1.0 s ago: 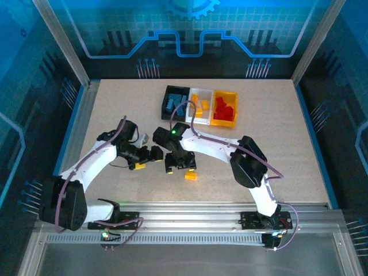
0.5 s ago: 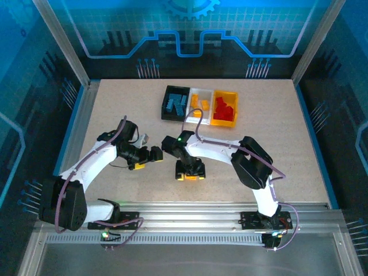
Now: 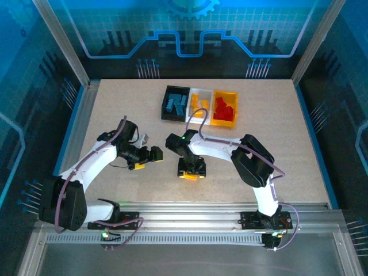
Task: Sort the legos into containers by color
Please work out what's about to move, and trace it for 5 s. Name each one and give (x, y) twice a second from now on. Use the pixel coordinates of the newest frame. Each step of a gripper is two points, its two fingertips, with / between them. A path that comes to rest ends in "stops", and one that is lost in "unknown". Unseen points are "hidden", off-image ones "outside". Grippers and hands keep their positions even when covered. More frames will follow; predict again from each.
yellow lego brick: (191, 176) (192, 175) (198, 149) (199, 116) (202, 96) (201, 103) stops
robot's right gripper: (186, 176)/(200, 176) (188, 175)/(198, 175) (194, 154)/(203, 156) (198, 102)/(205, 108) (198, 92)/(204, 98) (199, 93)/(207, 101) (200, 95)/(208, 103) (200, 91)/(210, 100) (192, 86)/(203, 97) (195, 91)/(213, 101) (211, 117)/(231, 111)

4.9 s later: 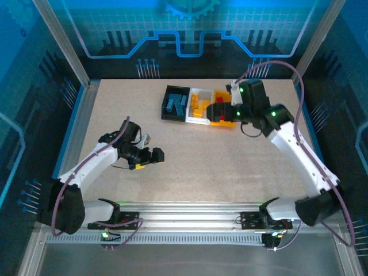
robot's left gripper: (145, 166)/(163, 161) (141, 152)/(159, 146) (124, 142)/(144, 137) (117, 137)/(139, 135) (111, 134)/(132, 131) (111, 134)/(132, 131) (112, 133)/(132, 130) (120, 125)/(139, 125) (119, 130)/(138, 129) stops
robot's right gripper: (209, 111)/(230, 110) (222, 122)/(242, 112) (250, 117)/(271, 116) (249, 127)/(268, 128) (248, 125)/(267, 126) (247, 125)/(266, 126) (246, 126)/(264, 127) (244, 125)/(262, 126) (243, 124)/(261, 125) (241, 130)/(259, 129) (236, 132)/(255, 128)

